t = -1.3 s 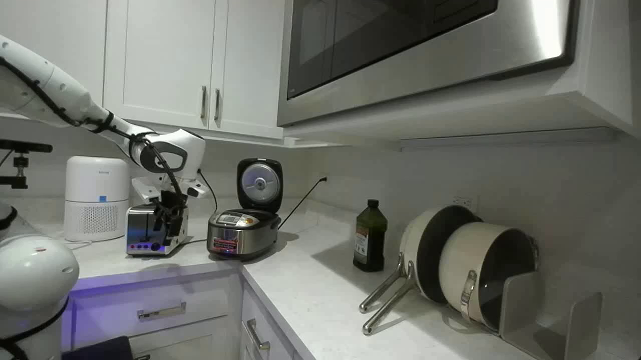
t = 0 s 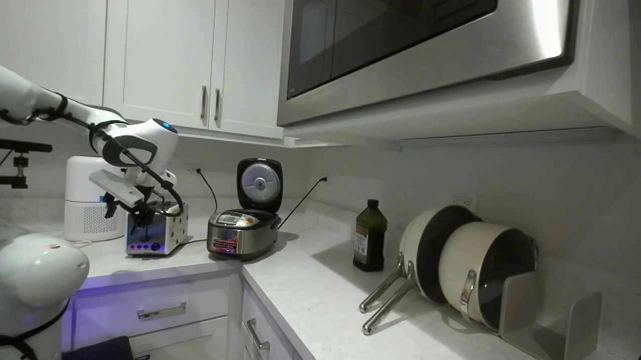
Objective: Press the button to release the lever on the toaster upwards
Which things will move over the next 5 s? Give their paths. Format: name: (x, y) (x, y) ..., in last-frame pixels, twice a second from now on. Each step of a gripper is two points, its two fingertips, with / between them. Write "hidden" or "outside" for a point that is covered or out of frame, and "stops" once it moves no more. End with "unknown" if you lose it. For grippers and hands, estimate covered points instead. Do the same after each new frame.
gripper: (134, 234)/(110, 219) (141, 218)/(116, 206) (141, 215)/(119, 209) (139, 216)/(131, 214) (119, 226)/(119, 226) (102, 238)/(101, 238) (88, 247)/(87, 247) (93, 250)/(93, 250) (109, 250)/(109, 250) (122, 247)/(122, 247) (125, 248)/(125, 248)

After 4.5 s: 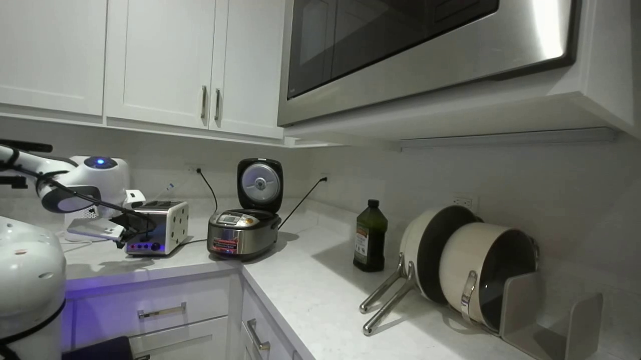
black toaster lever: (144, 239) (144, 239) (144, 239) (144, 239) (144, 239) hidden hidden hidden hidden hidden (143, 216)
gripper: (122, 247)/(122, 247) (125, 248)/(124, 248) (124, 248)/(124, 248) (124, 249)/(124, 249) (125, 252)/(125, 252) (132, 251)/(132, 251) (135, 252)/(135, 252) (145, 256)/(144, 256) (155, 244)/(155, 244) (151, 231)/(151, 231) (141, 224)/(137, 222)

